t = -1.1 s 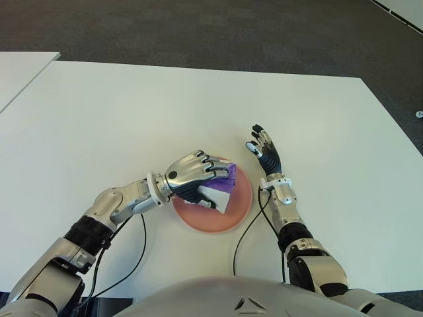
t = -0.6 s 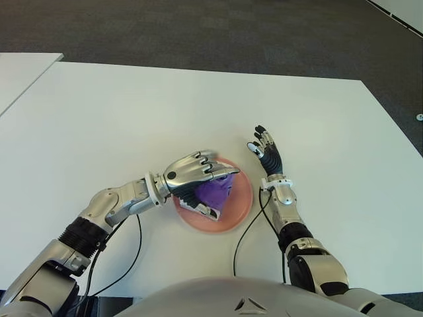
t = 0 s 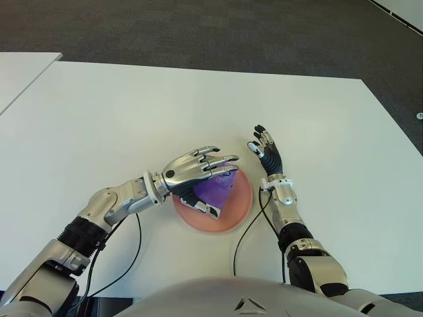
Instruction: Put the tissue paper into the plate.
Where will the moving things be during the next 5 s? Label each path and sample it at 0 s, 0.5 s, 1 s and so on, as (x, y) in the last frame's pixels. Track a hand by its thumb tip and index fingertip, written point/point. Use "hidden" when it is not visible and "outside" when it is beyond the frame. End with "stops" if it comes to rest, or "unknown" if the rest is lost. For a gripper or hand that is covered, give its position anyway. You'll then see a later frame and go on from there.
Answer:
left robot hand: (217, 215)/(239, 168) (216, 214)/(237, 166) (213, 195)/(231, 142) (181, 140)/(189, 79) (153, 120)/(153, 83) (153, 126)/(143, 108) (157, 131)/(146, 114) (160, 135)/(150, 120) (163, 139)/(153, 125) (165, 139)/(155, 125) (167, 139)/(157, 126)

